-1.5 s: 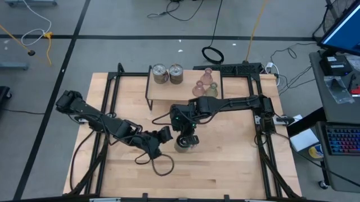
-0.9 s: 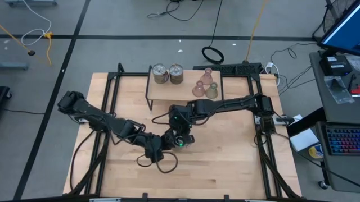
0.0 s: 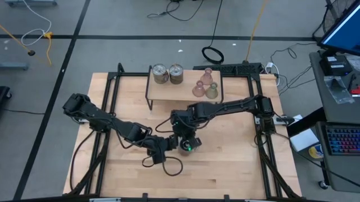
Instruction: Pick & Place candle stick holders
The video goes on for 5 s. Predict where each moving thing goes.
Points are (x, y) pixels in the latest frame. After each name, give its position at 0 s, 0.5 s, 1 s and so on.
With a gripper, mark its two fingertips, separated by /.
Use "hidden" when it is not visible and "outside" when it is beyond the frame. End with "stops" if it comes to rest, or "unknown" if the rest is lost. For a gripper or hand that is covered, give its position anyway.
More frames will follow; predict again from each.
glass jar candle holder with metal lid: (185, 147) (181, 152) (178, 157) (174, 161) (173, 161) (173, 161) (173, 161) (173, 160) (174, 159) (178, 160) (180, 163)
robot's left gripper: (177, 148)/(173, 149) (176, 142)/(173, 145) (173, 145)/(170, 148) (170, 152)/(167, 156) (168, 153)/(165, 157) (169, 152)/(166, 154) (169, 158)/(166, 160) (170, 160)/(169, 161) (170, 159)/(169, 160) (169, 159)/(165, 161) (170, 157)/(165, 159)
robot's right gripper: (183, 139)/(183, 139) (178, 142)/(178, 142) (178, 144)/(178, 144) (175, 148)/(175, 148) (173, 150)/(173, 150) (171, 147)/(171, 147) (172, 150)/(172, 150) (173, 148)/(173, 148) (173, 148)/(173, 148) (175, 147)/(175, 147) (177, 152)/(177, 152)

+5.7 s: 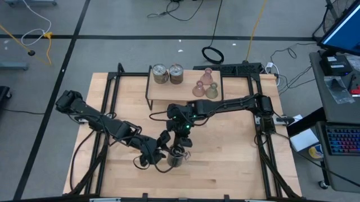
glass jar candle holder with metal lid: (175, 157) (174, 150) (170, 144) (163, 139) (165, 137) (165, 136) (164, 135) (164, 134) (164, 131) (165, 126) (165, 117)
robot's left gripper: (171, 153)/(167, 157) (165, 139)/(165, 146) (164, 142)/(167, 145) (160, 142)/(164, 144) (160, 141)/(164, 143) (154, 135)/(159, 137) (154, 131)/(158, 133) (152, 129)/(157, 131) (152, 128)/(154, 128) (151, 126)/(151, 126) (150, 128)/(150, 128)
robot's right gripper: (174, 146)/(174, 146) (173, 142)/(173, 142) (168, 133)/(168, 133) (163, 131)/(163, 131) (163, 129)/(163, 129) (163, 128)/(163, 128) (161, 127)/(161, 127) (160, 126)/(160, 126) (159, 126)/(159, 126) (163, 126)/(163, 126) (170, 122)/(170, 122)

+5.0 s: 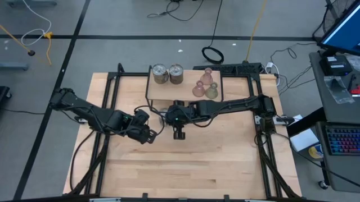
glass jar candle holder with metal lid: (165, 117) (160, 117) (160, 119) (161, 119) hidden hidden (161, 117) (161, 117) (160, 119) (159, 122) (158, 123)
robot's left gripper: (150, 128)/(150, 128) (150, 129)/(150, 129) (150, 130)/(151, 130) (160, 115)/(164, 121) (159, 110)/(165, 118) (157, 110)/(162, 117) (157, 112)/(162, 119) (155, 115)/(159, 120) (155, 116)/(159, 122) (154, 120)/(158, 125) (153, 115)/(158, 120)
robot's right gripper: (170, 122)/(170, 122) (168, 122)/(168, 122) (166, 122)/(166, 120) (189, 123)/(189, 121) (195, 124)/(196, 121) (195, 124)/(195, 122) (194, 124)/(194, 122) stops

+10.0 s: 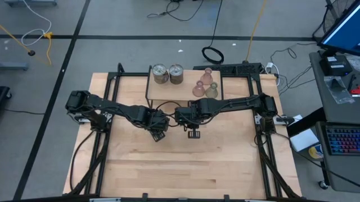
glass jar candle holder with metal lid: (157, 127) (156, 127) (156, 127) (155, 127) (154, 127) (151, 125) (152, 117) (157, 104) (163, 92) (169, 88) (169, 87)
robot's left gripper: (152, 125)/(155, 131) (150, 126)/(152, 130) (151, 128)/(152, 129) (151, 128)/(152, 129) (150, 125)/(151, 126) (148, 122)/(149, 123) (150, 116)/(151, 117) (154, 96)/(154, 97) (160, 86)/(161, 86) (167, 81)/(168, 82) (167, 79)/(167, 80)
robot's right gripper: (189, 124)/(189, 122) (189, 124)/(189, 122) (189, 124)/(189, 122) (189, 124)/(189, 122) (189, 124)/(189, 121) (193, 124)/(193, 121) (199, 119)/(199, 116) (212, 117)/(212, 115) (215, 119)/(215, 117) stops

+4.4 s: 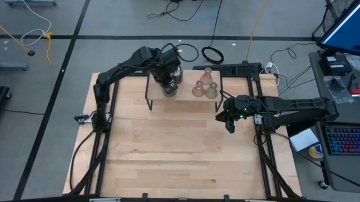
robot's left gripper: (167, 81)/(168, 82) (166, 79)/(167, 80) (168, 81)/(169, 82) (168, 81)/(169, 83) (167, 80)/(168, 83) (165, 74)/(169, 81) (147, 69)/(153, 77) (139, 96)/(143, 105) (144, 111)/(146, 120) (145, 116)/(145, 124) (141, 114)/(141, 122)
robot's right gripper: (215, 119)/(215, 117) (215, 119)/(215, 117) (215, 119)/(215, 117) (215, 119)/(215, 117) (215, 119)/(215, 117) (215, 119)/(215, 117) (215, 119)/(215, 117) (216, 117)/(216, 115) (221, 117)/(221, 116) (229, 117)/(229, 116) (233, 111)/(234, 109)

